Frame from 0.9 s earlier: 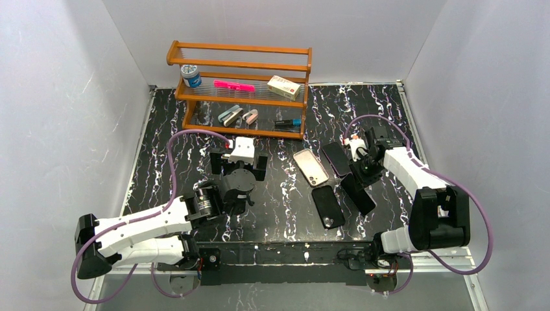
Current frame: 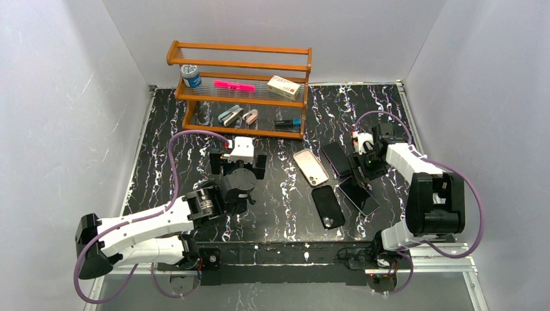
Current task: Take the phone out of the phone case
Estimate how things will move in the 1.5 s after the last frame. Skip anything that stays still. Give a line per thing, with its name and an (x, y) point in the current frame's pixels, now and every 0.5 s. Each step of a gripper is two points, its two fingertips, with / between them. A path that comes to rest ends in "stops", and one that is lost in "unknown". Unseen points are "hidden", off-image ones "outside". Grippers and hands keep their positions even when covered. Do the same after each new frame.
robot's left gripper: (225, 152)/(254, 152) (212, 151)/(238, 143) (170, 153)/(196, 140) (162, 162)/(190, 153)
robot's right gripper: (353, 184)/(369, 179) (371, 149)/(398, 148) (400, 146)/(431, 155) (401, 157)/(432, 167)

